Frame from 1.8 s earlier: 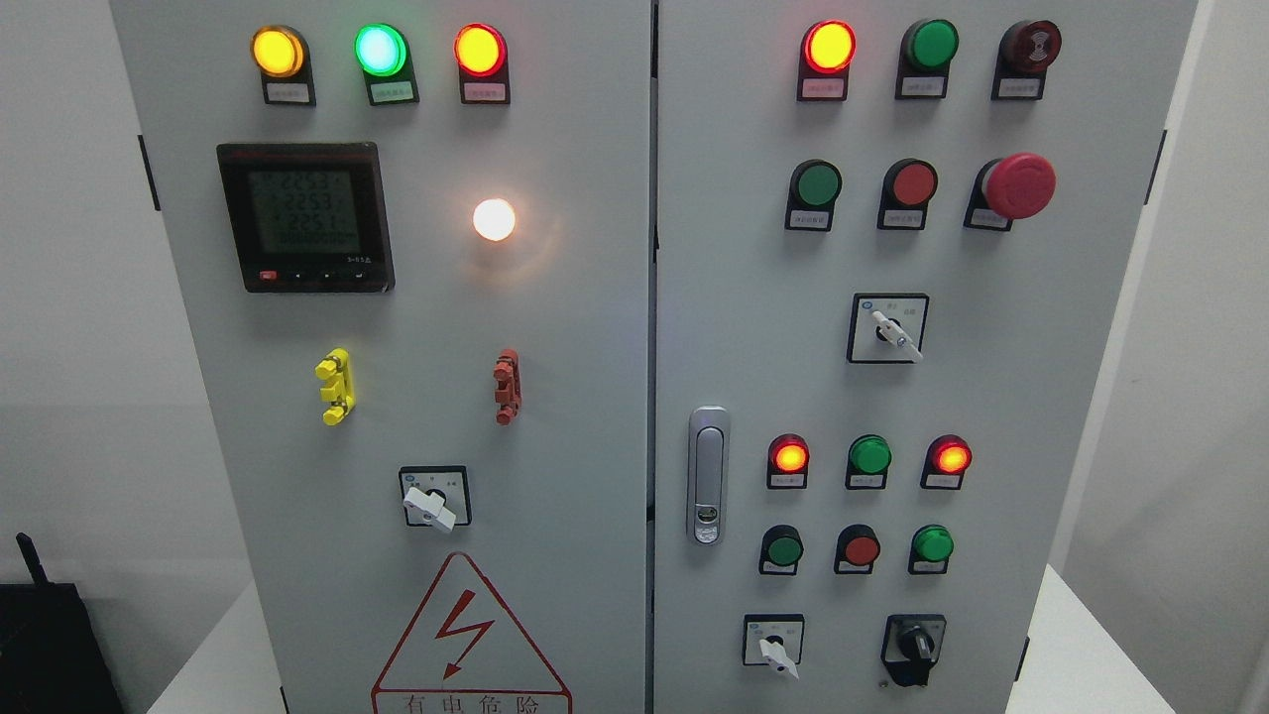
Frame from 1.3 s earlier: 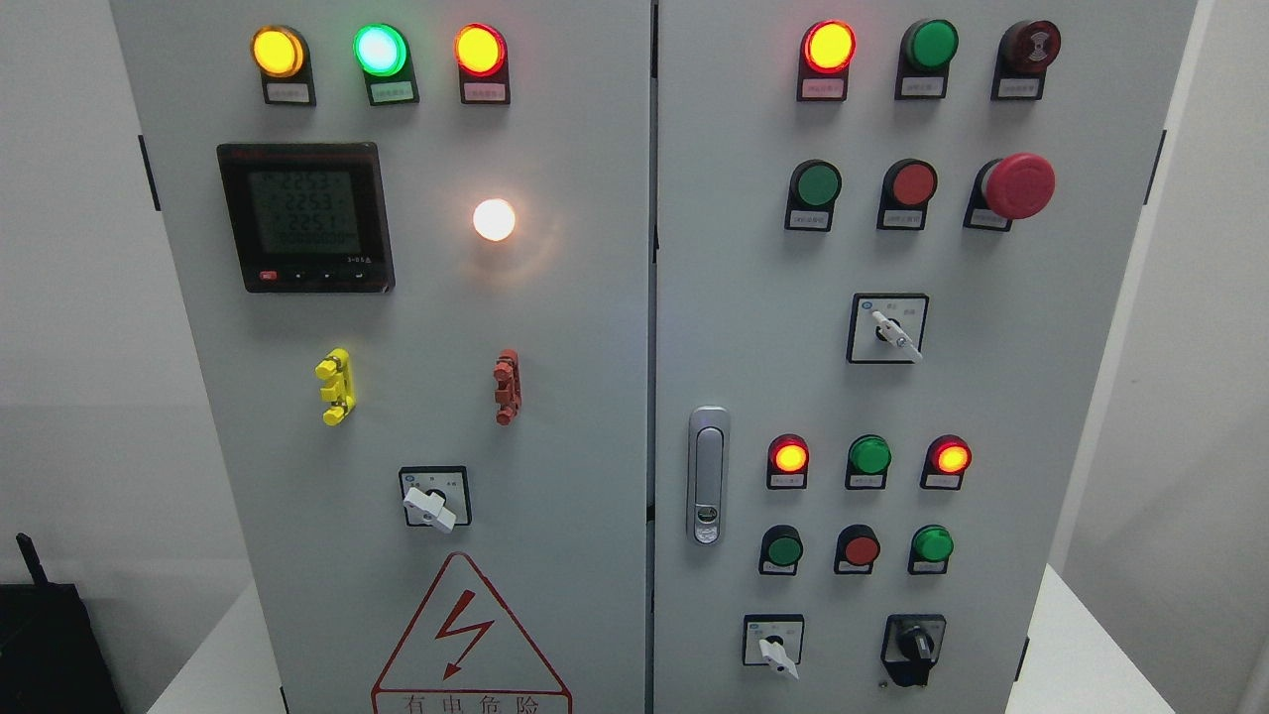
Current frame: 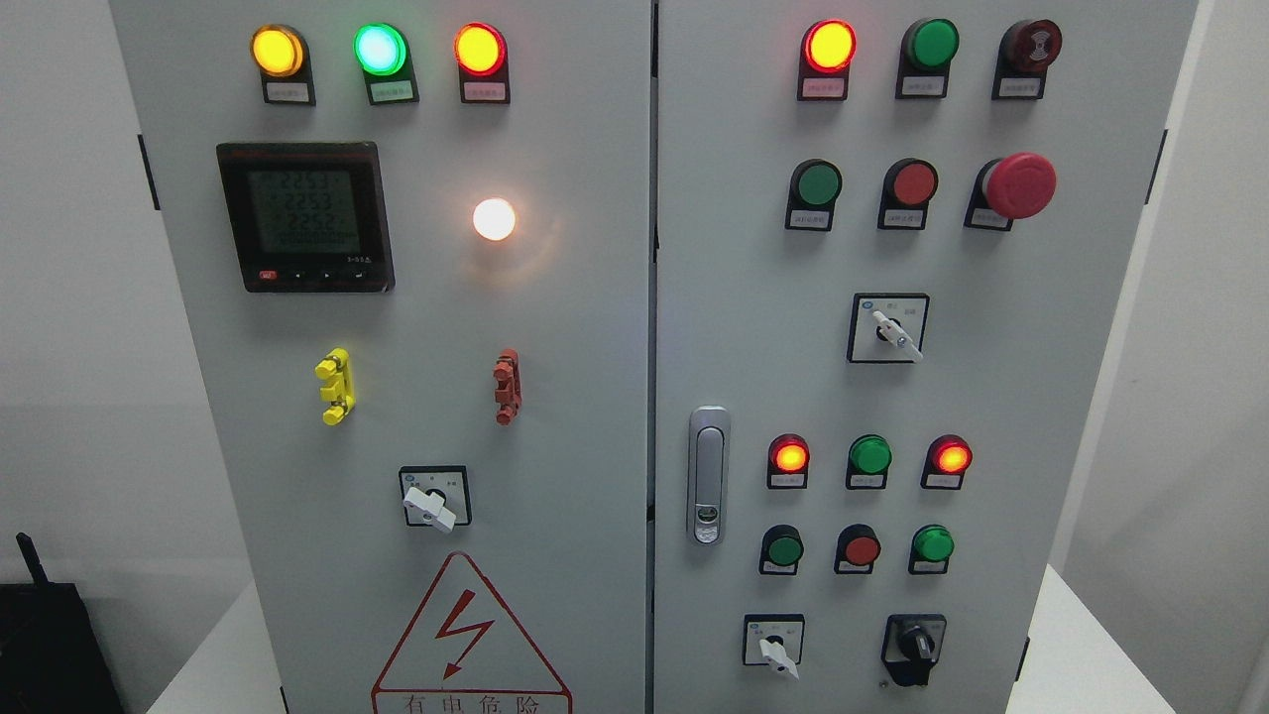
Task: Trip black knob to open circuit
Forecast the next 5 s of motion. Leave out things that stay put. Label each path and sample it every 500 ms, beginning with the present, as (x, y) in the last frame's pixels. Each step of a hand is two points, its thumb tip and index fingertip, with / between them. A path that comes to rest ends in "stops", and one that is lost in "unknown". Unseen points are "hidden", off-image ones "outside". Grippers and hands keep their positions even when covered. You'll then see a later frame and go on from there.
robot hand: outside (952, 712)/(964, 690) (940, 712)/(952, 682) (930, 712)/(940, 676) (923, 712)/(933, 674) (919, 712)/(929, 674) (916, 712)/(925, 674) (913, 712)/(923, 674) (906, 712)/(916, 677) stops

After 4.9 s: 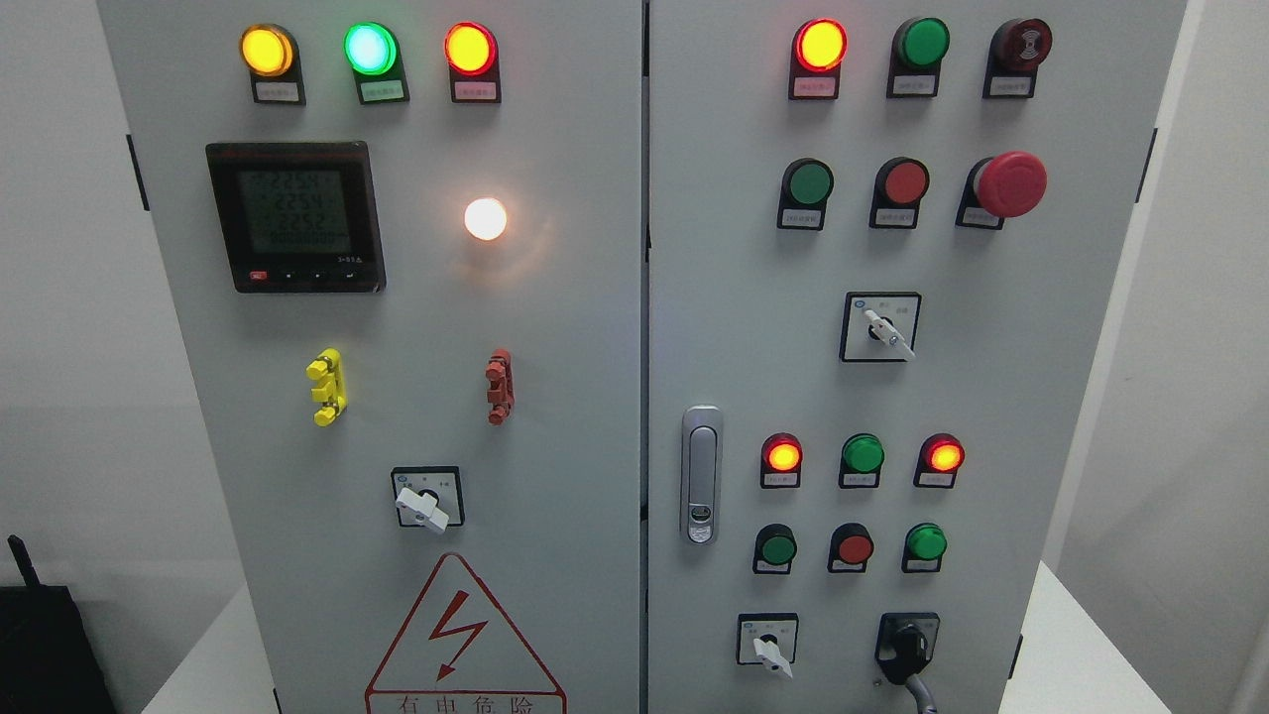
robot hand: (900, 712)/(910, 680) (898, 712)/(910, 678) (896, 712)/(908, 678) (896, 712)/(908, 678) (896, 712)/(908, 678) (898, 712)/(909, 678) (904, 712)/(914, 678) (908, 712)/(918, 677) (916, 712)/(925, 674) (924, 712)/(931, 671) (932, 712)/(938, 671)

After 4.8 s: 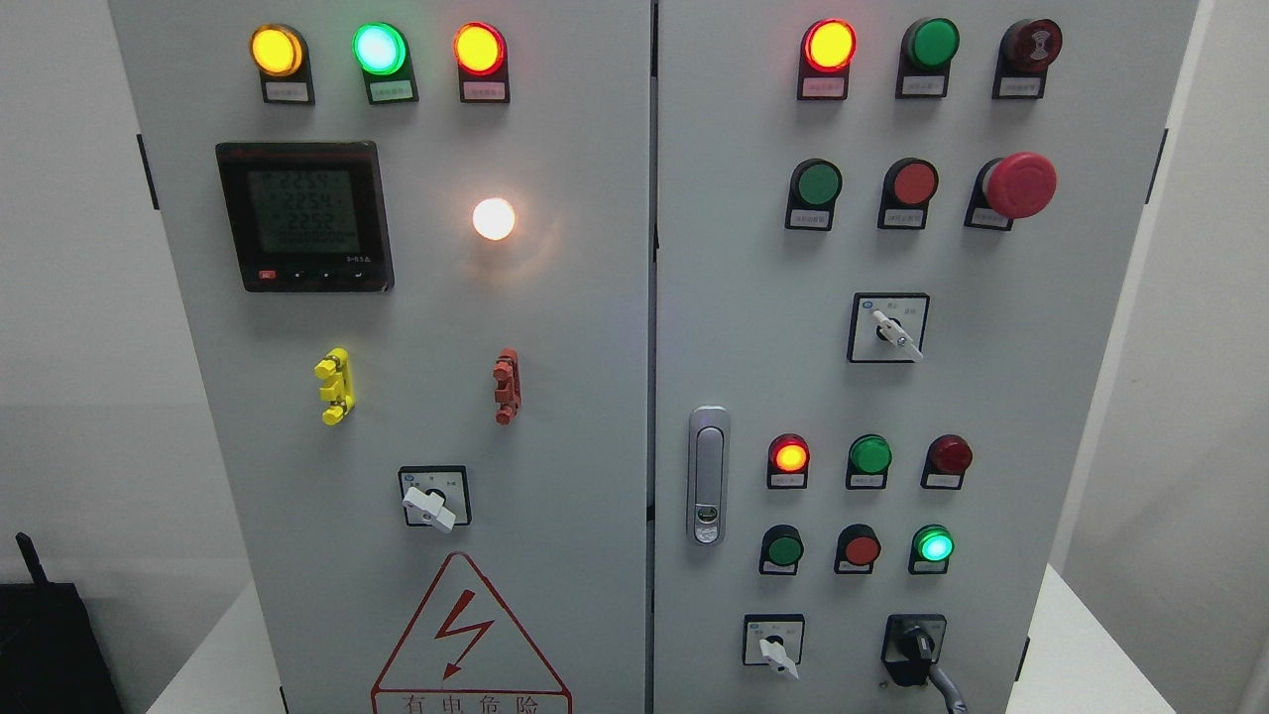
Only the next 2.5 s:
robot hand: (928, 712)/(934, 670) (938, 712)/(944, 672) (960, 712)/(970, 686) outside outside outside

